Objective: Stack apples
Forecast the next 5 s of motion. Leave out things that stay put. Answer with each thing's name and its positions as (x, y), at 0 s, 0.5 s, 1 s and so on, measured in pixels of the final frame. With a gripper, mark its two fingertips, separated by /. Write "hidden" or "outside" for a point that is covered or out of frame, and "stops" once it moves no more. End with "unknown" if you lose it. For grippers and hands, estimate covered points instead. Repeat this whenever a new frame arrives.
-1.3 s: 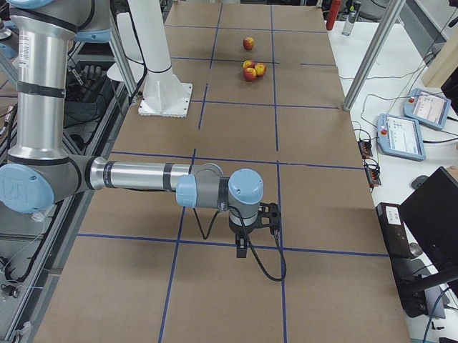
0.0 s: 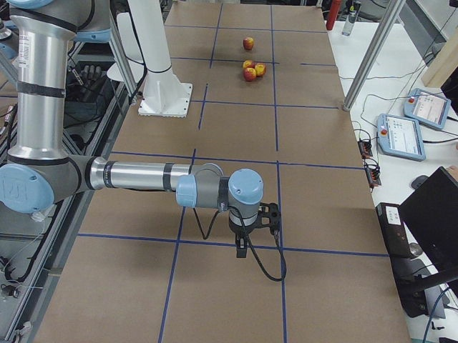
red-yellow apple: (248, 44) (248, 44) (248, 44) (248, 44) (248, 44) (249, 43) (249, 43) (251, 44) (256, 47) (256, 51) (254, 56)
right gripper: outside outside outside (252, 40)/(252, 34) (250, 43)/(249, 37) (248, 45)/(248, 39) (247, 46)/(248, 40) (250, 47)/(250, 42) (256, 50)/(256, 45) (257, 55)/(256, 49) (256, 60)/(255, 53)

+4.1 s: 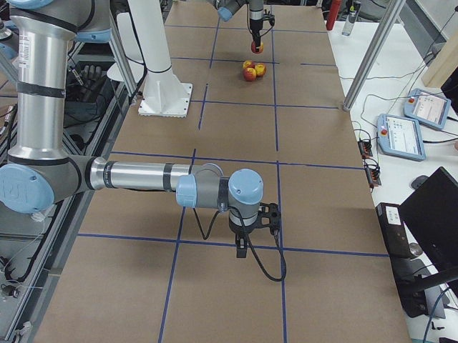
red-yellow apple: (257, 47) (255, 52) (254, 56) (253, 60) stops
right gripper: (258, 51)/(257, 45) (257, 56)/(256, 50) (256, 60)/(254, 54) (255, 64)/(253, 58) (255, 64)/(254, 57) (256, 64)/(254, 57) (256, 64)/(254, 56) outside outside outside outside

